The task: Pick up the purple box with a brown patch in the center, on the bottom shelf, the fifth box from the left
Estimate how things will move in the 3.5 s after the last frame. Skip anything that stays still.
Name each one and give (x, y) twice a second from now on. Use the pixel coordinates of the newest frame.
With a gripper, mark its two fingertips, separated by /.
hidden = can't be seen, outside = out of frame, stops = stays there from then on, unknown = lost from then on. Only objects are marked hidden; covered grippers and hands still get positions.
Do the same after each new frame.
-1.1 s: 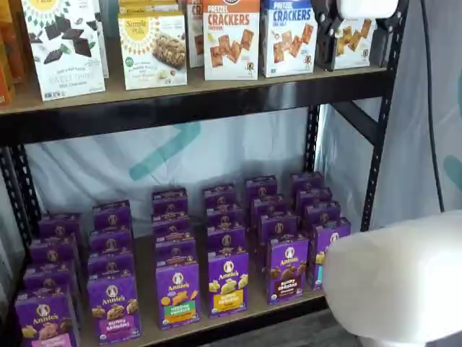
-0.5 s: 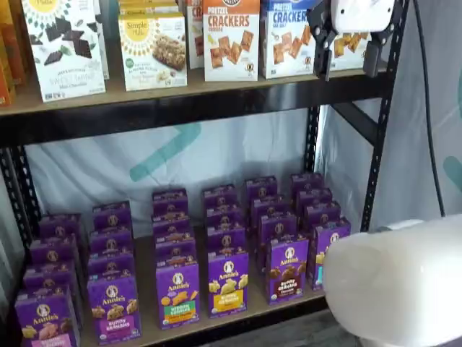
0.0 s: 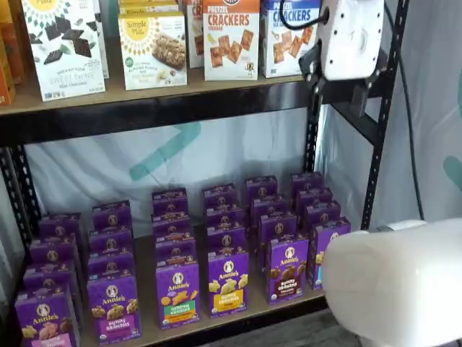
robot gripper: (314, 115)/(359, 116) (306, 167)/(347, 164) (302, 211)/(340, 206) (297, 241)/(334, 236) (288, 257)/(323, 252) (280, 267)/(314, 262) (275, 260)/(309, 256) (274, 247)/(308, 243)

